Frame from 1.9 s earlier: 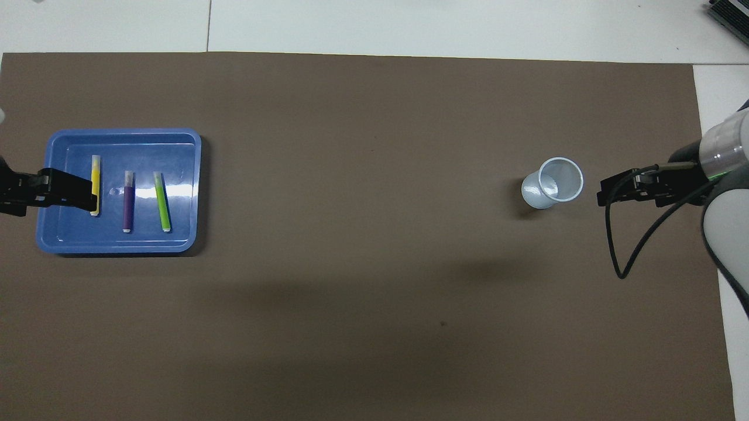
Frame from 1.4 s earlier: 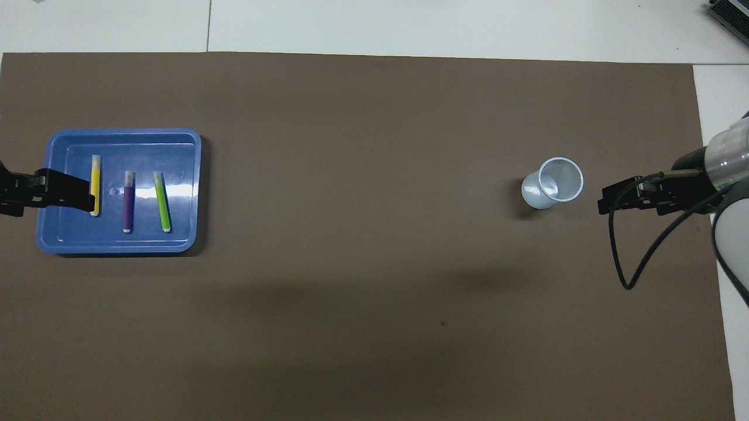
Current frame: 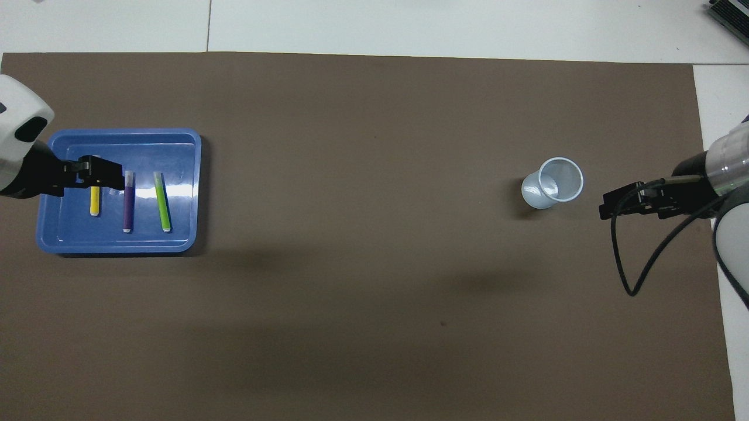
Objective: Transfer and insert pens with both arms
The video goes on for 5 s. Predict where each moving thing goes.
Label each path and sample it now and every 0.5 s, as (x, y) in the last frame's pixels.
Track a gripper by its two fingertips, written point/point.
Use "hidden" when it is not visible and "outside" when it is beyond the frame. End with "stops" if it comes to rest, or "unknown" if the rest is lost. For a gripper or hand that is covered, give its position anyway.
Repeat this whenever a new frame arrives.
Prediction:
green pen: (161, 202) (161, 202) (161, 202) (161, 202) (161, 202) (164, 202) (157, 191) (163, 177) (227, 167) (326, 195) (398, 202)
robot's left gripper: (119, 181)/(61, 188) (139, 179)/(91, 187) (162, 189)/(120, 201) (173, 194)/(133, 205) (178, 199)/(148, 208) (171, 201)/(158, 205) (161, 192)/(154, 194) (160, 164)/(153, 168) (240, 162)/(235, 170) (328, 192)/(326, 200) (403, 203)/(403, 212)
robot's right gripper: (659, 211)/(604, 212) (658, 212)/(604, 213) (661, 214)/(607, 214) (665, 215)/(611, 215) (678, 216)/(623, 214) (674, 218)/(620, 217) (674, 219)/(620, 218) (672, 219)/(618, 219) (662, 220)/(610, 220) (618, 213)/(577, 198) (572, 193)/(541, 162)

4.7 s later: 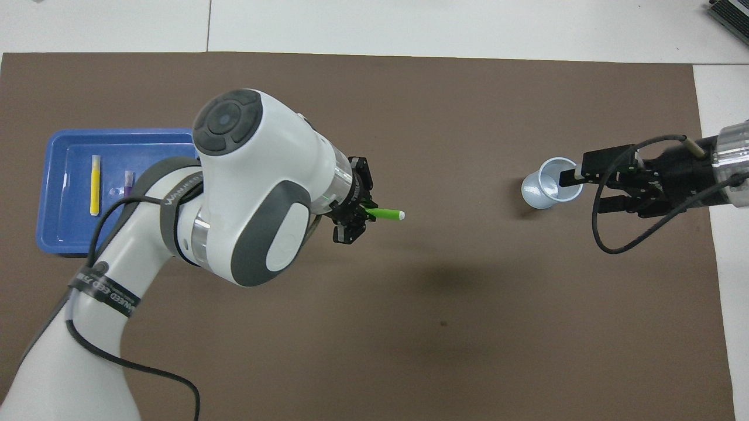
green pen: (370, 212) (420, 195) (458, 191) (484, 195) (490, 194) (491, 194) (491, 194) (492, 194) (496, 194) (518, 192) (563, 184)
robot's left gripper: (369, 205)/(368, 214) (417, 188)/(419, 197) (454, 183)/(456, 192) (481, 187)/(484, 197) (487, 184)/(490, 194) (489, 185)/(492, 194) (490, 184)/(493, 194) (490, 184)/(494, 194) (479, 178)/(492, 220) (413, 155)/(432, 207) (366, 133)/(379, 187)
robot's right gripper: (598, 205)/(563, 181) (548, 193)/(517, 160) (528, 201)/(496, 171) (521, 198)/(496, 176) (515, 195)/(497, 180) (512, 193)/(499, 182) (508, 191)/(501, 185) (509, 190)/(502, 185) (516, 183)/(509, 178) (555, 184)/(546, 182) (602, 171)/(592, 172)

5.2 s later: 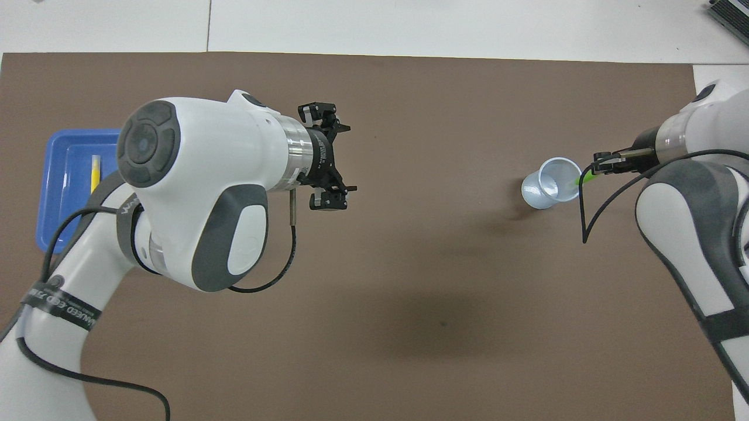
green pen: (584, 179) (574, 177) (557, 180) (547, 189) stops
robot's left gripper: (342, 128)/(349, 183) (298, 119)/(296, 174) (280, 112)/(279, 167) (195, 122)/(167, 165) (144, 164)/(98, 181) (133, 184)/(88, 189) (139, 193)/(96, 195) (146, 199)/(105, 201) (150, 208)/(112, 208) (145, 209)/(119, 209) (142, 208)/(127, 208)
robot's right gripper: (605, 167)/(595, 168) (595, 161)/(585, 161) (606, 159)/(574, 161) (646, 162)/(603, 163) (653, 174)/(607, 176) stops

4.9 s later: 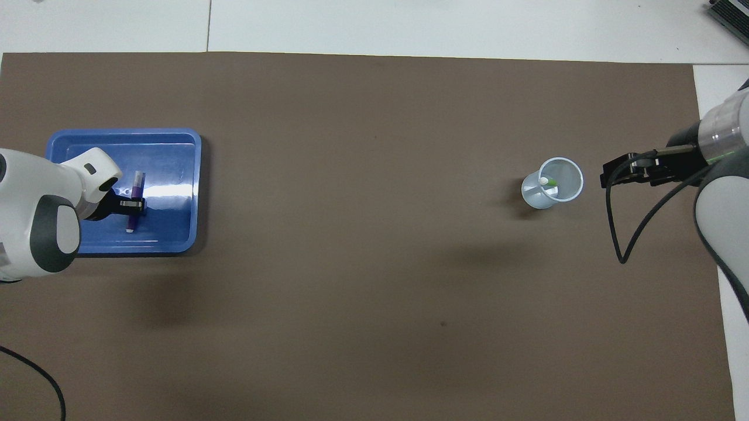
purple pen: (135, 202) (136, 200) (136, 184) (197, 184) (275, 197) (351, 208) (414, 200) (452, 183) (469, 167) (483, 163) (491, 165)
robot's left gripper: (142, 208)/(126, 208) (138, 207)/(131, 207) (144, 187)/(136, 188) (197, 178)/(190, 183) (302, 204)/(297, 212) (388, 207)/(387, 216) (439, 186)/(439, 196) (457, 166)/(459, 176) (467, 154)/(469, 164) (482, 152)/(485, 162) (490, 157)/(492, 167)
robot's right gripper: (651, 179)/(605, 180) (652, 179)/(606, 180) (652, 179)/(606, 181) (632, 181)/(590, 180) (594, 173)/(563, 159) (556, 156)/(536, 131) (538, 158)/(519, 132) (526, 169)/(508, 145) (511, 169)/(496, 150) stops

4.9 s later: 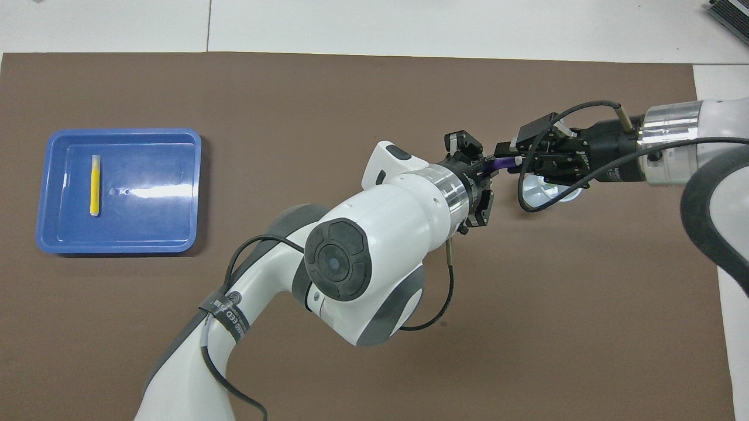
purple pen: (490, 165) (491, 165) (490, 164) (491, 164) (496, 166) (518, 173) (587, 172) (584, 167) (568, 168) (558, 185) (558, 186)
robot's left gripper: (490, 157)/(492, 167) (489, 155)/(492, 165) (489, 155)/(492, 165) (490, 153)/(494, 169) (481, 133)/(496, 190) (422, 104)/(441, 158) (362, 71)/(389, 122) (326, 79)/(335, 133) (267, 88)/(261, 140) (203, 109)/(177, 150) (161, 143)/(119, 159)
robot's right gripper: (509, 165)/(497, 151) (508, 163)/(501, 155) (508, 162)/(502, 156) (508, 163)/(503, 157) (511, 163)/(505, 157) (547, 165)/(539, 162) (613, 163)/(604, 163) (610, 155)/(601, 156) (593, 154)/(583, 154) (632, 152)/(588, 154) (682, 162)/(627, 165)

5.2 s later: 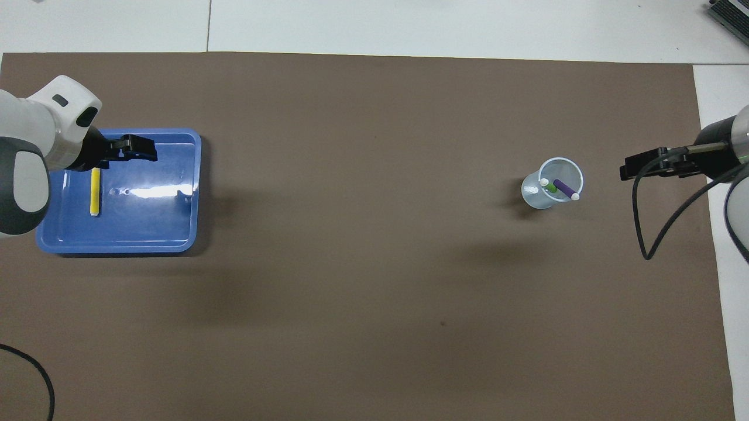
yellow pen: (95, 185) (95, 185) (95, 185) (96, 185) (98, 185) (100, 176) (101, 166) (132, 151) (228, 158) (374, 206) (448, 205)
robot's left gripper: (151, 154)/(106, 161) (114, 172)/(68, 171) (111, 185)/(67, 186) (115, 198)/(81, 198) (109, 197)/(92, 197) (102, 197)/(94, 197) (103, 180)/(95, 182) (142, 159)/(136, 164) (240, 154)/(237, 163) (387, 201)/(386, 211) (458, 194)/(460, 205)
robot's right gripper: (680, 170)/(625, 173) (671, 175)/(617, 178) (669, 176)/(615, 179) (669, 176)/(616, 179) (669, 176)/(616, 180) (669, 176)/(616, 180) (670, 177)/(616, 180) (665, 181)/(612, 184) (619, 181)/(576, 178) (579, 169)/(546, 157) (550, 178)/(518, 166)

